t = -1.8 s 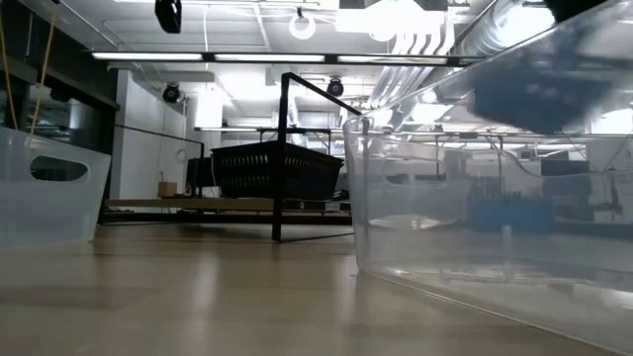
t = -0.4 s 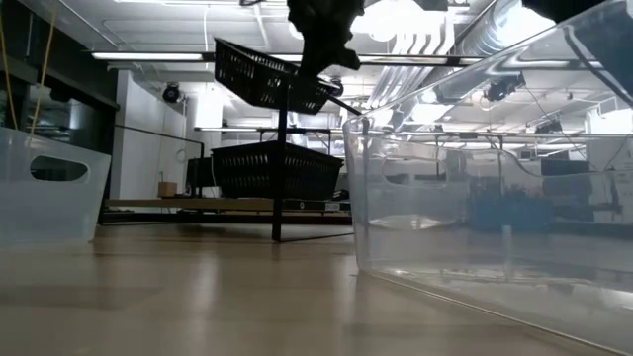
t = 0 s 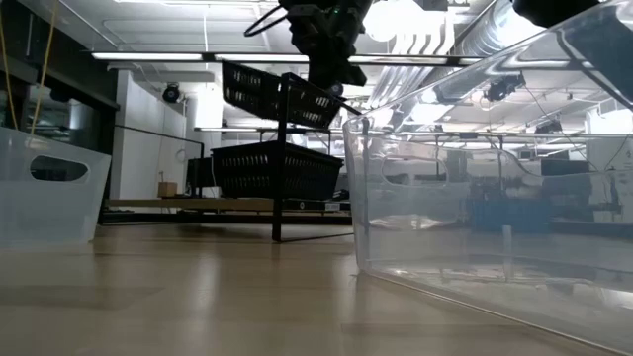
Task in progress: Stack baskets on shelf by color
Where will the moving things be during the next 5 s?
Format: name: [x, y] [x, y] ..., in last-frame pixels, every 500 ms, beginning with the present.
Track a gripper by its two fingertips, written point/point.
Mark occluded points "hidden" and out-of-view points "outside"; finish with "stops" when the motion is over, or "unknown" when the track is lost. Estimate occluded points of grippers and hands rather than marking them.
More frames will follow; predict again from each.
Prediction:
black plastic basket: [281, 95] [281, 103] [283, 117] [282, 122] [281, 128] [280, 132] [278, 132] [278, 132] [278, 132] [278, 132] [277, 122]
robot's right gripper: [310, 97]/[310, 97] [309, 102]/[309, 102] [308, 102]/[309, 103] [302, 94]/[308, 101] [296, 87]/[301, 96] [294, 94]/[299, 100] [311, 98]/[313, 103] [308, 69]/[309, 75] [329, 65]/[331, 72] [307, 91]/[311, 96] [304, 120]/[308, 123]

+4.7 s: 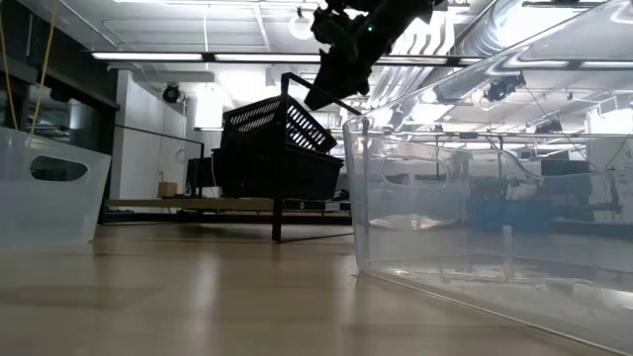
black plastic basket: [278, 132] [277, 116] [275, 101] [286, 84] [291, 85] [286, 115] [285, 137] [283, 143] [278, 164] stops
robot's right gripper: [306, 104]/[310, 108] [301, 124]/[305, 127] [299, 101]/[300, 101] [318, 84]/[318, 84] [319, 74]/[319, 74] [318, 117]/[318, 117] [317, 133]/[317, 133] [315, 132]/[315, 132] [309, 127]/[315, 134] [318, 92]/[323, 103] [356, 19]/[358, 30]

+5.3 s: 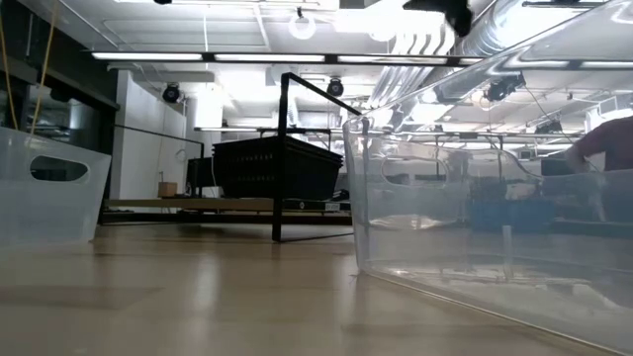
blue plastic basket: [510, 214] [510, 214] [510, 214] [510, 214] [510, 214] [510, 214] [510, 208] [502, 173] [435, 64] [339, 20] [312, 35]
robot's right gripper: outside/[402, 6] outside [499, 111]/[517, 111] [539, 176]/[560, 176] [547, 194]/[568, 194] [541, 204]/[561, 207] [549, 207]/[551, 207] [557, 158]/[558, 158] [459, 45]/[459, 45] [368, 26]/[368, 26] [348, 32]/[348, 32]

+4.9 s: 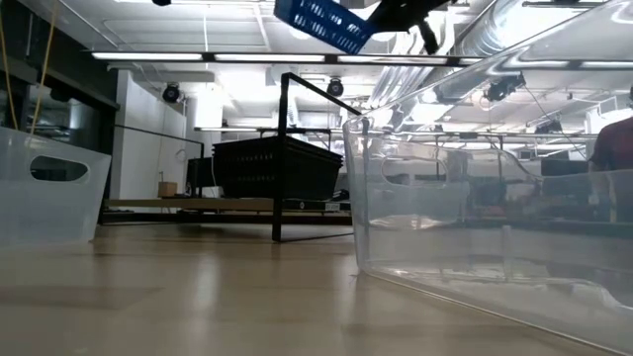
blue plastic basket: [324, 21] [261, 92] [220, 144] [211, 166] [205, 176] stops
robot's right gripper: [359, 29]/[359, 29] [291, 85]/[291, 85] [255, 130]/[255, 130] [257, 137]/[258, 137] [256, 136]/[267, 142] [322, 93]/[331, 98] outside/[421, 16] outside outside stops

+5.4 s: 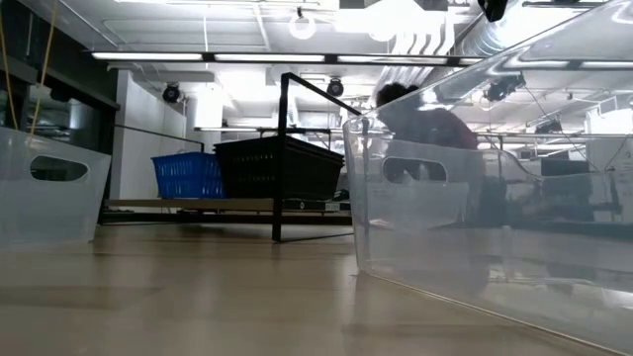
blue plastic basket: hidden hidden hidden hidden hidden hidden hidden hidden hidden [69, 6] [181, 74]
translucent plastic bin: [49, 189] [49, 189] [49, 189] [53, 189] [57, 190] [61, 191] stops
robot's left gripper: outside outside outside outside outside outside outside outside outside outside [242, 48]/[242, 48]

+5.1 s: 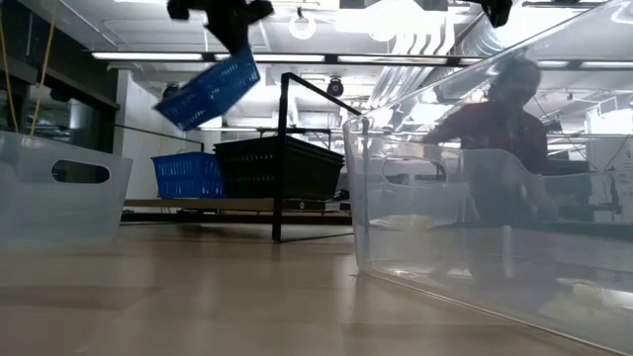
blue plastic basket: [209, 91] [209, 115] [206, 129] [207, 142] [206, 155] [204, 162] stops
robot's left gripper: [245, 64]/[245, 64] [252, 92]/[252, 92] [249, 109]/[249, 109] [251, 112]/[250, 112] [262, 111]/[252, 111] [279, 78]/[277, 78] [283, 38]/[283, 38] [279, 42]/[279, 42] [280, 38]/[280, 38] [280, 38]/[280, 38] [270, 79]/[270, 79]
robot's right gripper: outside outside/[439, 1] stops

